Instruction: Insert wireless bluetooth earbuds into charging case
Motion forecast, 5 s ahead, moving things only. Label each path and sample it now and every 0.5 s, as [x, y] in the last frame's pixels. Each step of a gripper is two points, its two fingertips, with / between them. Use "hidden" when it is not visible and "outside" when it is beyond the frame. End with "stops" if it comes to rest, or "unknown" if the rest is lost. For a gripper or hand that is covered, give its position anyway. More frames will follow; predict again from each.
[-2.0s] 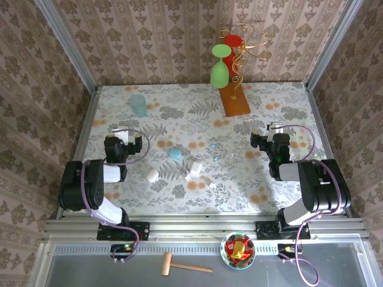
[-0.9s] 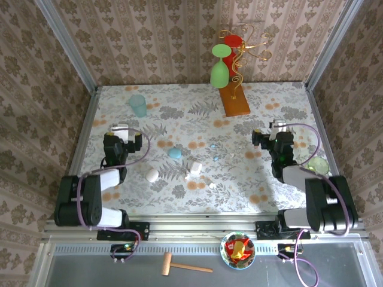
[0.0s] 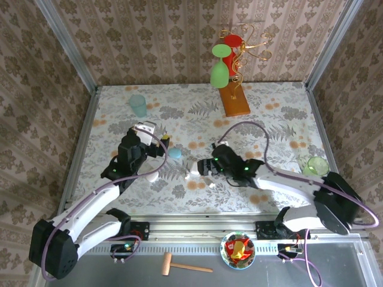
white earbud charging case: [196, 169] hidden hidden hidden hidden [196, 164] [197, 157] [195, 152] stops
robot's left gripper: [143, 128]/[166, 134] [140, 133]/[162, 138] [140, 133]/[162, 139] [141, 133]/[163, 139] [142, 134]/[164, 141] [143, 136]/[165, 143] [158, 142]/[174, 144] [185, 151]/[191, 150] [190, 152]/[193, 152] [191, 152]/[193, 153] [192, 148]/[193, 151]
robot's right gripper: [201, 163]/[220, 160] [188, 166]/[205, 164] [193, 169]/[206, 166] [194, 172]/[209, 165] [194, 171]/[203, 164] [196, 169]/[201, 164] [199, 161]/[202, 154] [196, 156]/[199, 149] [195, 156]/[198, 148] [195, 157]/[202, 142] [205, 152]/[210, 137]

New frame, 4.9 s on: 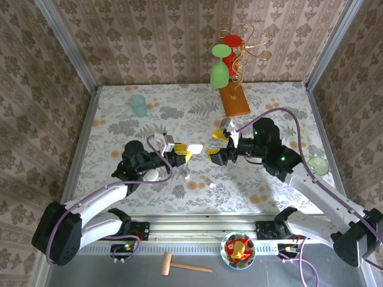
white earbud charging case: [194, 149] [199, 150] [198, 154] [197, 157] [196, 159] [196, 160] [197, 159] [198, 157] [199, 156] [198, 160] [198, 162]
robot's left gripper: [191, 150]/[192, 152] [196, 152]/[196, 155] [197, 154]/[198, 161] [198, 156]/[199, 164] [199, 160]/[199, 163] [198, 160]/[198, 163] [198, 162]/[198, 166] [198, 160]/[198, 163] [199, 160]/[199, 163] [198, 164]/[198, 167] [197, 165]/[198, 168]
robot's right gripper: [206, 151]/[212, 135] [202, 157]/[203, 148] [201, 156]/[201, 152] [200, 160]/[200, 156] [199, 161]/[200, 154] [200, 158]/[201, 147] [200, 148]/[203, 138] [202, 134]/[213, 120] [227, 125]/[241, 123] [232, 146]/[243, 145] [234, 144]/[243, 142]

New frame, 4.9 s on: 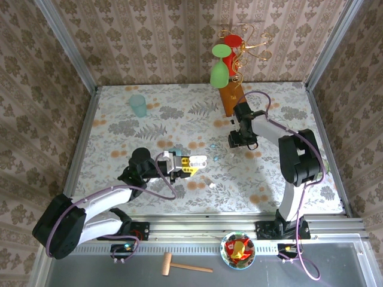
white earbud charging case: [198, 161] [198, 163] [197, 163] [197, 164] [197, 165] [196, 166] [196, 165] [196, 163] [199, 153] [201, 143] [203, 135]
robot's left gripper: [198, 164]/[198, 168] [197, 165]/[198, 169] [197, 166]/[198, 170] [197, 167]/[197, 170] [196, 168]/[196, 171] [196, 168]/[196, 172] [195, 168]/[196, 172] [195, 166]/[196, 169] [199, 151]/[200, 154] [205, 142]/[206, 145] [206, 138]/[207, 140]
robot's right gripper: [233, 143]/[243, 142] [233, 146]/[243, 143] [234, 148]/[243, 146] [233, 147]/[240, 142] [235, 150]/[241, 145] [237, 151]/[241, 147] [237, 150]/[240, 147] [232, 141]/[236, 139] [211, 134]/[214, 131] [200, 134]/[203, 132] [199, 134]/[201, 131]

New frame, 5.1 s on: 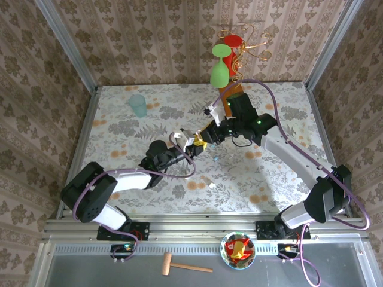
white earbud charging case: [203, 135] [202, 134] [202, 132] [201, 129] [200, 127] stops
robot's left gripper: [206, 138]/[208, 140] [206, 137]/[207, 139] [206, 135]/[208, 137] [206, 133]/[207, 135] [206, 130]/[208, 132] stops
robot's right gripper: [199, 134]/[201, 131] [197, 133]/[199, 131] [197, 131]/[199, 129] [197, 127]/[199, 125] [198, 126]/[200, 124] [199, 126]/[201, 123] [202, 125]/[205, 123] [203, 125]/[205, 122] [202, 123]/[204, 121] stops

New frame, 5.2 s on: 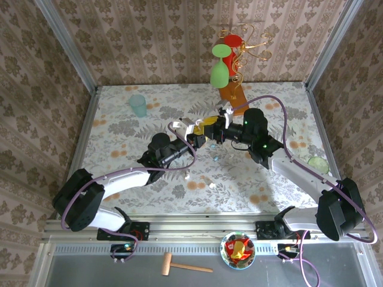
white earbud charging case: [201, 125] [202, 127] [203, 128] [204, 128] [205, 128] [207, 127] [208, 126] [206, 127] [202, 129] [194, 135] [188, 141]
white earbud: [201, 126] hidden hidden hidden hidden hidden [211, 127] [209, 128] [205, 130] [197, 136] [191, 142]
robot's left gripper: [206, 129]/[208, 130] [207, 131]/[208, 133] [207, 132]/[209, 133] [207, 131]/[209, 133] [207, 131]/[209, 133] [210, 132]/[212, 134] [207, 132]/[209, 134] [207, 132]/[209, 135] [207, 133]/[209, 135] [193, 139]/[194, 141] [188, 146]/[189, 149]
robot's right gripper: [200, 125]/[202, 122] [200, 129]/[202, 127] [201, 131]/[204, 128] [201, 130]/[204, 128] [200, 131]/[204, 127] [204, 132]/[214, 123] [206, 134]/[221, 122] [204, 133]/[219, 122] [208, 130]/[223, 120] [228, 123]/[245, 119] [230, 148]/[240, 148]

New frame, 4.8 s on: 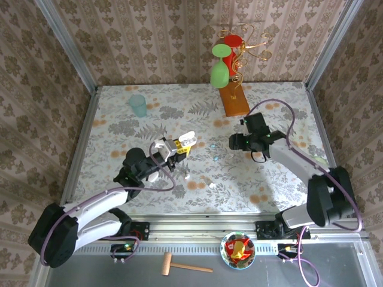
white earbud charging case: [188, 139] [187, 143] [188, 143] [189, 143] [190, 144] [190, 144] [190, 146] [191, 147] stops
white earbud: [191, 141] [191, 144] [192, 144] [193, 145] [193, 145] [193, 145] [194, 147] [195, 149] [195, 150] [195, 152] hidden
white earbud: [232, 156] hidden hidden hidden hidden hidden [218, 142] [212, 144] [201, 147] [190, 151] [190, 151]
robot's left gripper: [188, 143]/[190, 146] [188, 147]/[189, 149] [189, 147]/[190, 150] [189, 148]/[191, 150] [190, 148]/[191, 150] [190, 148]/[191, 150] [191, 149]/[192, 151] [193, 152]/[194, 154] stops
robot's right gripper: [232, 141]/[244, 141] [229, 153]/[236, 153] [229, 153]/[234, 154] [228, 151]/[232, 151] [227, 153]/[232, 154] [229, 153]/[231, 153] [226, 140]/[228, 139] [208, 139]/[210, 137] [197, 145]/[198, 143] [198, 147]/[199, 145] [197, 149]/[198, 145]

